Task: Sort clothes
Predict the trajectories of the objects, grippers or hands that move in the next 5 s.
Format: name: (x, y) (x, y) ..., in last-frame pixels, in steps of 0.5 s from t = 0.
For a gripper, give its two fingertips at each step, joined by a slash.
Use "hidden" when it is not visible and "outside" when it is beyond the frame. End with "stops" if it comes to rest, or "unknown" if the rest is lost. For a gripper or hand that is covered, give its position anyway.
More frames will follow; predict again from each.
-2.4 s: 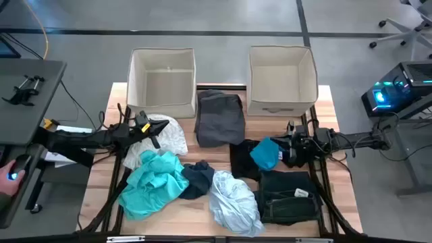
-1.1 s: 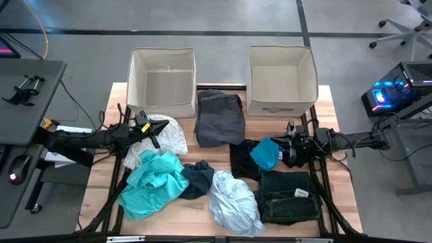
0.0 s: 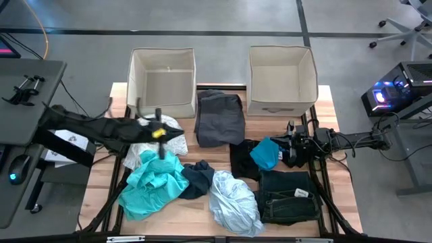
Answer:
navy cloth: (196, 180) (196, 180) (196, 180) (196, 180) (207, 166) (185, 80) (172, 76) (164, 90) stops
robot's left gripper: (185, 132)/(185, 132) (216, 159)/(216, 160) (207, 173)/(206, 183) (200, 176)/(199, 182) (212, 162)/(212, 162) (185, 72)/(185, 72) (166, 62)/(166, 62) (162, 86)/(163, 88) (154, 80)/(162, 86) (173, 85)/(176, 91) (196, 98)/(196, 103)
robot's right gripper: (270, 139)/(270, 139) (270, 139)/(270, 139) (270, 139)/(270, 139) (270, 139)/(270, 139) (270, 139)/(270, 139) (270, 139)/(270, 139) (270, 139)/(270, 139) (270, 139)/(270, 139) (270, 139)/(270, 139) (272, 135)/(272, 135) (289, 120)/(289, 120)

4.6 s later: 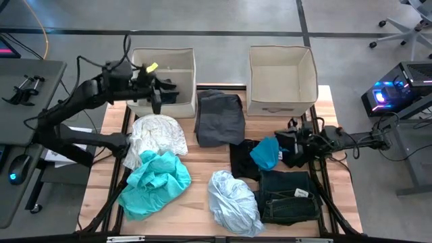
black cloth: (245, 159) (245, 159) (245, 159) (245, 160) (244, 161) (243, 162) (232, 151) (224, 140) (224, 136) (214, 128) (176, 92)
robot's left gripper: (177, 87)/(179, 92) (199, 102)/(199, 106) (210, 109)/(210, 113) (199, 115)/(199, 119) (190, 120)/(190, 124) (189, 122)/(190, 126) (203, 124)/(203, 129) (220, 128)/(220, 139) (221, 127)/(224, 136) (213, 123)/(214, 124) (168, 78)/(168, 78)
robot's right gripper: (274, 133)/(274, 133) (292, 118)/(292, 118) (272, 124)/(272, 123) (253, 149)/(253, 142) (243, 163)/(245, 152) (240, 163)/(241, 159) (224, 144)/(224, 143) (228, 139)/(228, 139) (220, 133)/(220, 133) (213, 124)/(213, 120) (218, 109)/(220, 101)

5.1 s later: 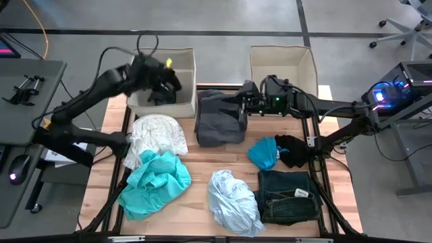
black cloth: (167, 84) (161, 92) (157, 90) stops
turquoise garment: (154, 184) (154, 184) (154, 184) (154, 184) (154, 185) (154, 186) (154, 191) (189, 150) (205, 119) (202, 115) (234, 98)
robot's left gripper: (163, 75)/(164, 75) (159, 87)/(162, 88) (148, 68)/(158, 73) (160, 108)/(165, 117) (168, 164)/(164, 176) (173, 174)/(170, 184) (174, 181)/(174, 181) (193, 142)/(193, 142) (207, 109)/(207, 109) (210, 105)/(210, 106) (209, 102)/(211, 109)
robot's right gripper: (219, 108)/(221, 100) (220, 112)/(222, 105) (221, 116)/(223, 108) (221, 115)/(222, 107) (221, 116)/(222, 107) (223, 120)/(225, 112) (228, 117)/(229, 109) (244, 118)/(246, 110) (217, 127)/(219, 113) (209, 113)/(209, 112) (275, 53)/(276, 53)

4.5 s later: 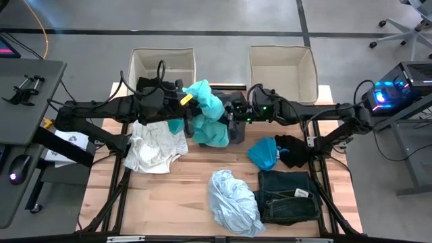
turquoise garment: (202, 115) (234, 98) (267, 82) (274, 81) (275, 84) (277, 90) stops
small bright blue cloth: (263, 153) (263, 153) (263, 153) (263, 153) (263, 153) (263, 153) (263, 153) (263, 153) (263, 153) (262, 153) (247, 135)
robot's left gripper: (210, 105)/(210, 106) (209, 102)/(211, 109) (209, 102)/(211, 110) (208, 109)/(210, 116) (208, 109)/(210, 116) (209, 111)/(211, 117) (210, 111)/(212, 118) (210, 110)/(212, 118) (210, 106)/(212, 113) (212, 109)/(215, 115) (213, 110)/(215, 117)
robot's right gripper: (209, 113)/(209, 112) (275, 53)/(276, 53) (280, 69)/(281, 69) (271, 97)/(278, 92) (260, 73)/(266, 71) (263, 101)/(266, 100) (274, 82)/(281, 79) (273, 114)/(278, 108) (261, 163)/(263, 156) (260, 156)/(262, 151) (248, 144)/(249, 143)

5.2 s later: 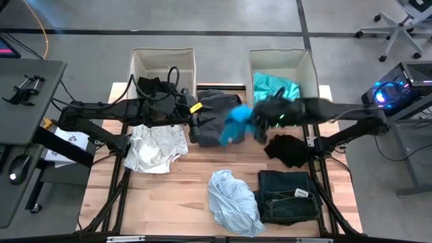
small bright blue cloth: (237, 124) (250, 113) (263, 103) (276, 92) stops
robot's left gripper: (213, 109)/(215, 116) (214, 111)/(215, 118) (213, 119)/(215, 126) (212, 122)/(214, 128) (217, 113)/(220, 118) (223, 133)/(225, 138) (226, 116)/(229, 121) (227, 123)/(229, 127) (233, 123)/(234, 128) (228, 109)/(230, 119) (224, 111)/(227, 123)
robot's right gripper: (247, 119)/(247, 119) (283, 65)/(283, 65) (279, 98)/(280, 97) (276, 101)/(283, 98) (274, 77)/(282, 73) (271, 96)/(278, 93) (279, 77)/(287, 74) (285, 77)/(291, 75) (276, 83)/(283, 79) (271, 86)/(278, 82) (271, 86)/(278, 82)

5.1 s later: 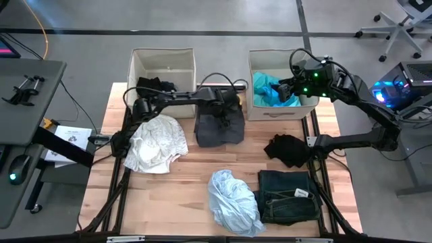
dark gray garment: (220, 119) (220, 120) (202, 96) (184, 72) (163, 57) (165, 82) (166, 87) stops
robot's left gripper: (223, 113)/(226, 125) (225, 127)/(225, 129) (228, 134)/(228, 134) (208, 87)/(208, 87) (157, 46)/(157, 46) (166, 65)/(166, 65) (165, 80)/(167, 82) (168, 69)/(173, 73) (169, 93)/(171, 94) (165, 86)/(165, 86) (176, 79)/(176, 79)

